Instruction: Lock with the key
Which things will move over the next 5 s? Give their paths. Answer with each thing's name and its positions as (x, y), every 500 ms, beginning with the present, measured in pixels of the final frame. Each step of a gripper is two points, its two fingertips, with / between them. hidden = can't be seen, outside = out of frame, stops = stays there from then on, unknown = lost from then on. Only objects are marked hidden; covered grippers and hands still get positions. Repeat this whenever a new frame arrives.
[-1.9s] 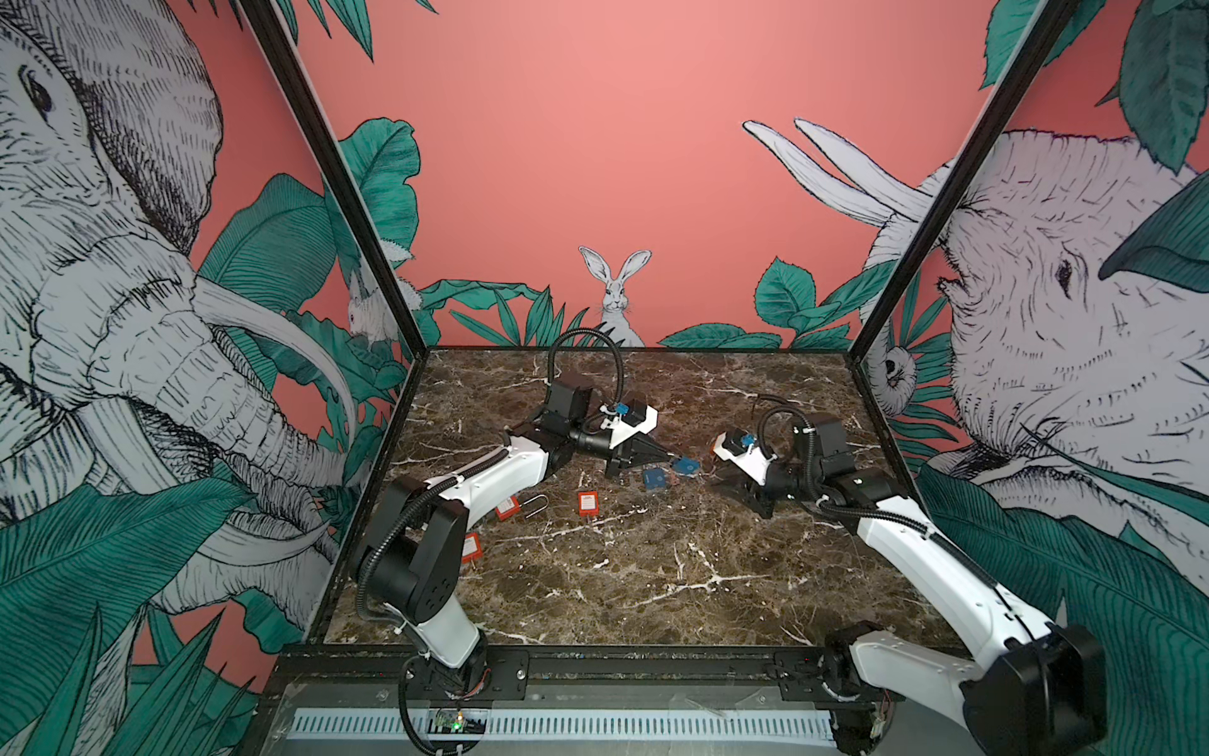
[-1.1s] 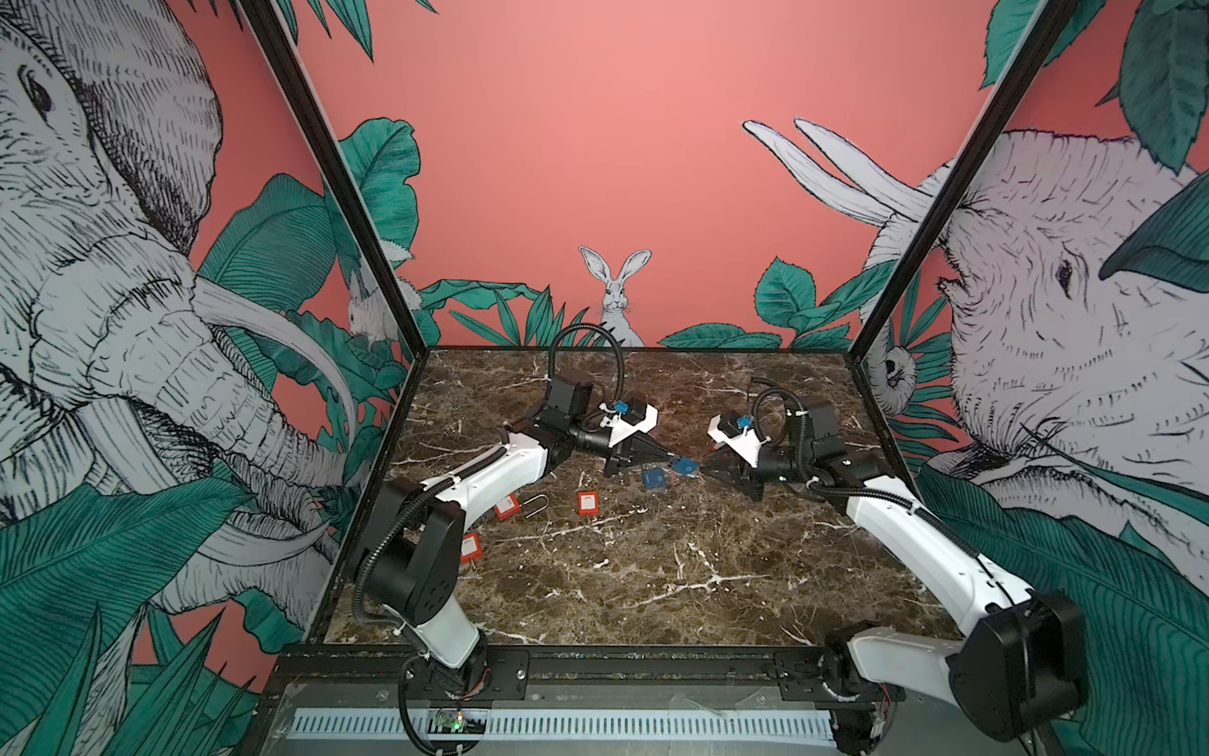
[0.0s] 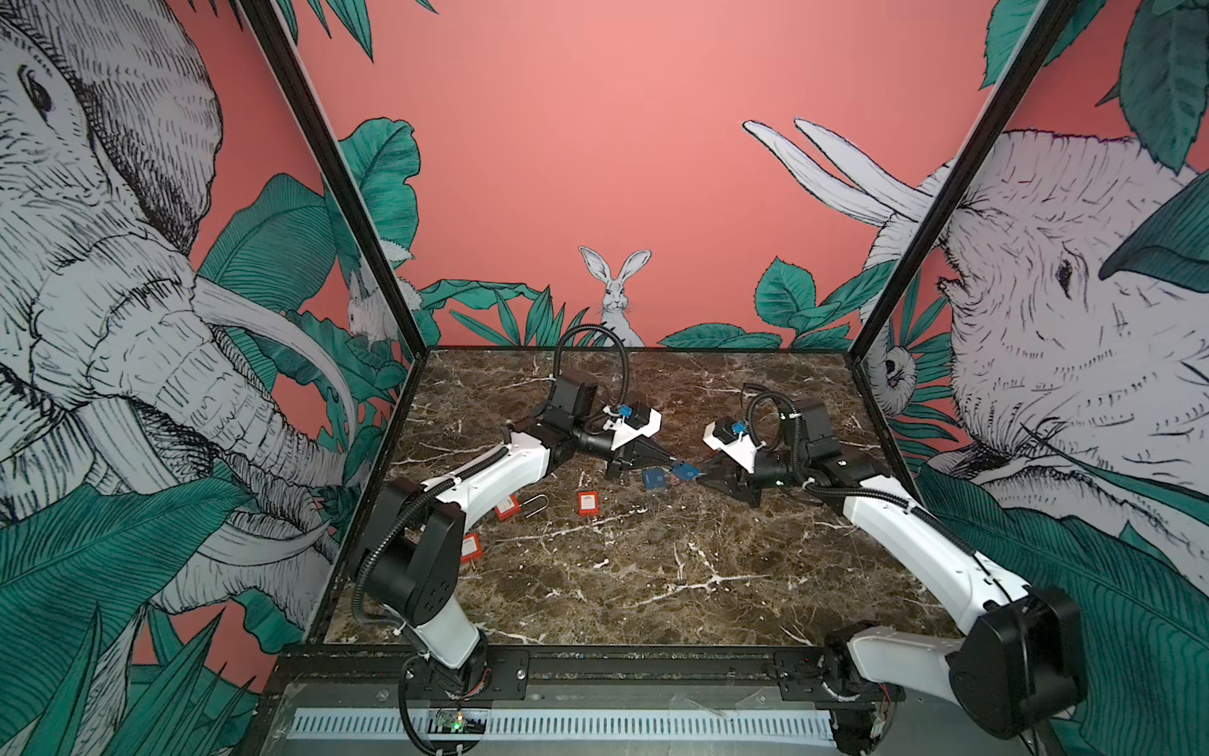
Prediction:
blue padlock: (686, 471) (686, 471) (684, 470) (681, 469) (661, 464) (623, 483) (621, 489) (627, 493) (626, 492) (626, 483) (627, 472)
left gripper: (673, 465)/(674, 459) (673, 465)/(674, 459) (671, 464)/(672, 458) (668, 462)/(669, 456) (649, 455)/(654, 451) (617, 472)/(625, 470) (617, 477)/(625, 475) (623, 480)/(631, 478) (622, 477)/(631, 475) (620, 469)/(630, 467) (618, 459)/(629, 457)
right gripper: (695, 482)/(701, 474) (697, 482)/(702, 474) (700, 485)/(706, 478) (705, 490)/(711, 483) (715, 498)/(721, 489) (719, 493)/(725, 484) (715, 486)/(721, 477) (711, 491)/(717, 481) (706, 498)/(713, 488) (700, 498)/(708, 489) (695, 497)/(703, 488)

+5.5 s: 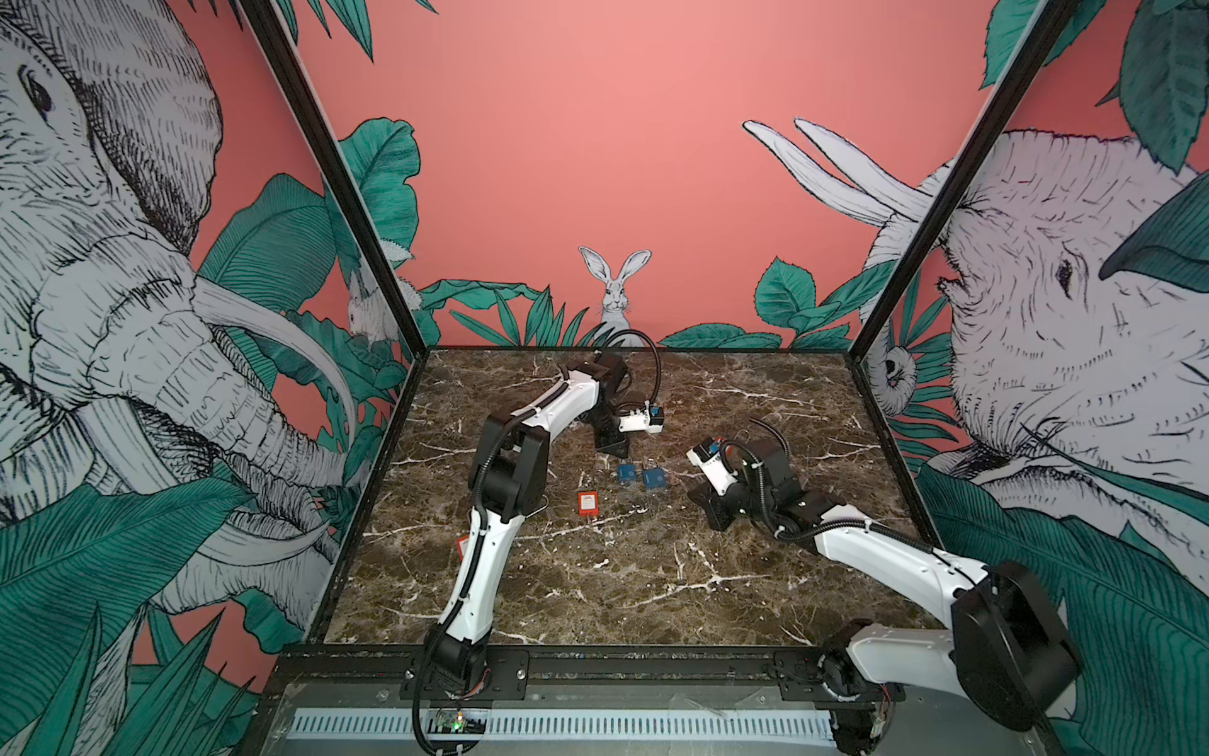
left gripper: (616, 457)/(629, 455) (608, 450)/(623, 446) (567, 437)/(584, 427) (560, 450)/(577, 439) stops
right gripper: (688, 495)/(695, 486) (674, 491)/(682, 482) (644, 486)/(640, 474) (645, 482)/(637, 471) (638, 482)/(632, 471) (634, 484)/(630, 472) (634, 485)/(629, 474) (635, 485)/(629, 473) (629, 472)/(622, 460) (621, 461)/(614, 450) (616, 463)/(610, 452)

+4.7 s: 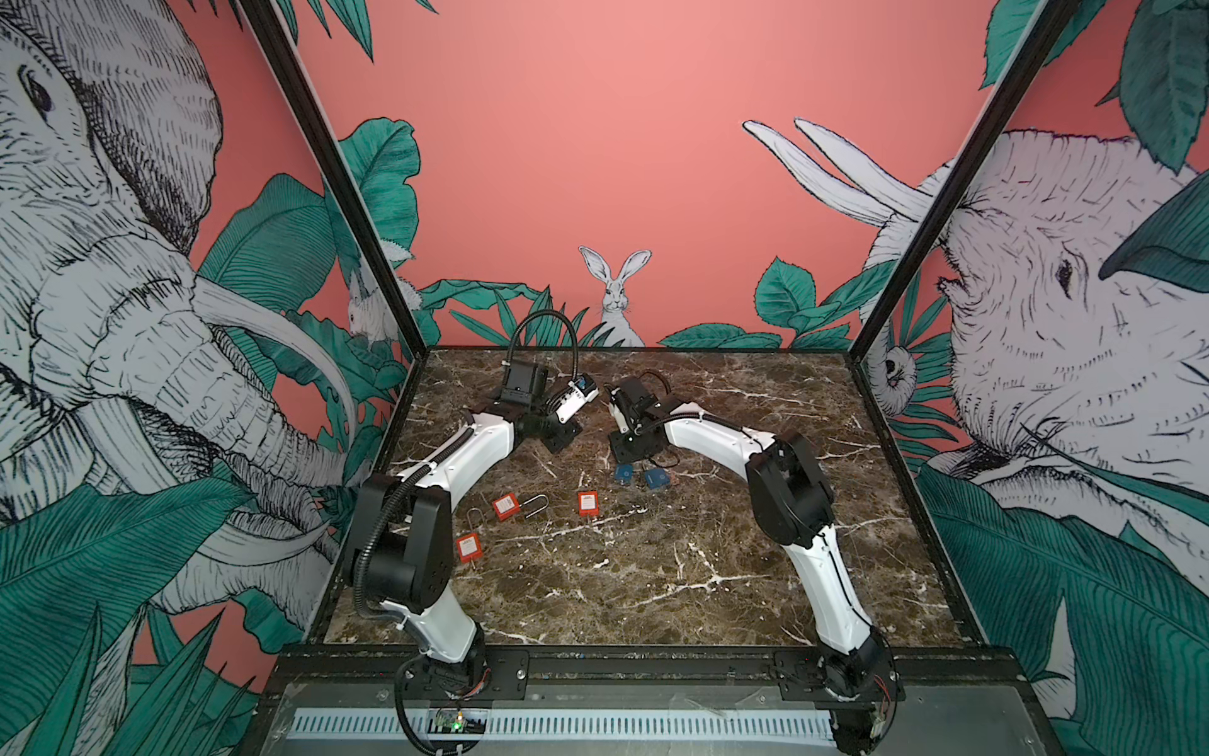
left gripper: (555, 454)/(572, 442) (555, 454)/(572, 442) (554, 455)/(571, 442) (553, 455)/(571, 442) (553, 455)/(571, 442) (553, 454)/(571, 442) (553, 451)/(571, 439) (565, 445)/(581, 434) (578, 445)/(593, 434) (584, 443)/(599, 431) (585, 437)/(600, 426)
right gripper: (618, 463)/(612, 452) (614, 463)/(609, 453) (611, 463)/(605, 453) (612, 468)/(607, 457) (617, 475)/(611, 463) (621, 479)/(615, 468) (630, 466)/(620, 453) (700, 452)/(688, 446) (717, 451)/(705, 447) stops

